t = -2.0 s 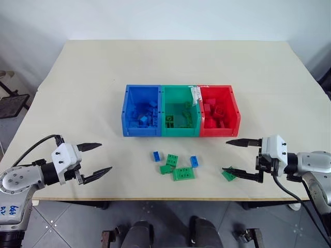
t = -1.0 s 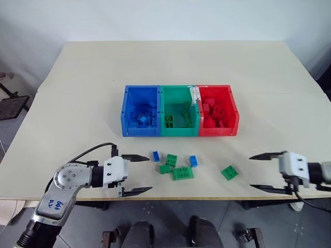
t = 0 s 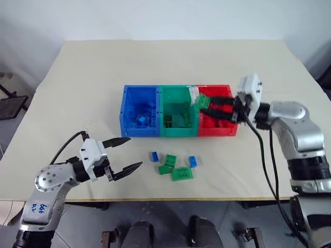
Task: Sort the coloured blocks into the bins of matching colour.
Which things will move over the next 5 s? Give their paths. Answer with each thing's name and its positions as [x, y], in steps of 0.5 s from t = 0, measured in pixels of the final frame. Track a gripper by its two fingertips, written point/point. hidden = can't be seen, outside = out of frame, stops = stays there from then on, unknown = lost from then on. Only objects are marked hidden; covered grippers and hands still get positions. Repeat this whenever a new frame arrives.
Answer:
green square block: [203, 101] [189, 102] [175, 103] [170, 104] hidden hidden hidden hidden [168, 104] [174, 103] [174, 103]
small blue block: [192, 162] [191, 161] [190, 160] [182, 152] [163, 133] [143, 113] [132, 119] [132, 120] [131, 121] [136, 120] [136, 120]
large green rectangular block: [182, 174] [181, 173] [179, 173] [179, 173] [178, 173] [176, 174] [175, 174] [176, 173] [176, 173] [179, 174] [178, 175]
left gripper: [131, 138]/[143, 162] [138, 144]/[147, 169] [145, 149]/[151, 175] [138, 151]/[146, 177] [123, 150]/[134, 172] [107, 148]/[123, 168] [106, 147]/[123, 166] [123, 145]/[134, 168] [137, 145]/[143, 171] [126, 158]/[135, 183] [132, 154]/[142, 181]
right gripper: [205, 99]/[200, 110] [214, 121]/[211, 137] [223, 142]/[222, 165] [202, 141]/[202, 164] [174, 121]/[171, 141] [145, 101]/[140, 117] [153, 101]/[145, 121] [200, 128]/[192, 151] [226, 148]/[221, 174] [178, 166]/[182, 194] [178, 168]/[180, 181]

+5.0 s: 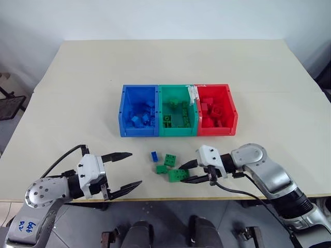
large green rectangular block: [178, 175] [175, 101] [175, 112] [176, 112] [178, 112] [180, 112] [182, 112] [179, 111] stops
green square block: [170, 160] [168, 161] [169, 161] [170, 160] [174, 155] [178, 149] [186, 124] [182, 123] stops
small green block: [161, 169] [160, 170] [160, 170] [161, 169] [163, 169] [165, 168] [166, 168] [164, 169] [164, 168] [162, 169] [167, 156]
left gripper: [132, 154]/[142, 181] [121, 140]/[137, 159] [103, 140]/[120, 159] [126, 148]/[133, 171] [147, 145]/[152, 163] [168, 142]/[172, 156] [175, 120]/[180, 132] [135, 121]/[144, 138] [90, 132]/[102, 151] [145, 146]/[149, 170] [169, 143]/[172, 164]
right gripper: [178, 168]/[180, 181] [180, 95]/[175, 105] [192, 105]/[187, 129] [219, 142]/[217, 169] [222, 143]/[217, 171] [226, 144]/[217, 172] [234, 133]/[220, 158] [222, 133]/[211, 159] [206, 137]/[202, 164] [222, 150]/[216, 177] [235, 156]/[226, 182]

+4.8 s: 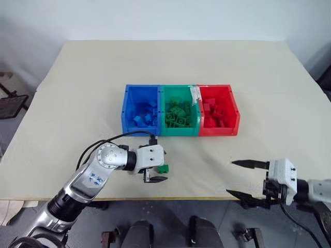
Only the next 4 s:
small green block: [163, 168] [173, 137] [183, 105] [179, 115] [179, 118] stops
small narrow blue block: hidden hidden [163, 150] [158, 151] [158, 151] [158, 151] [160, 151] [158, 152] [148, 126]
left gripper: [166, 153]/[168, 178] [174, 127]/[178, 144] [181, 101]/[188, 109] [168, 103]/[175, 123] [111, 126]/[122, 147] [138, 136]/[142, 160] [163, 142]/[164, 163] [164, 148]/[163, 159] [146, 110]/[154, 119]
right gripper: [231, 162]/[226, 190] [240, 146]/[227, 170] [248, 131]/[229, 150] [241, 127]/[223, 147] [214, 134]/[206, 160] [218, 142]/[211, 168] [226, 146]/[217, 171] [230, 145]/[218, 169] [235, 128]/[218, 150]

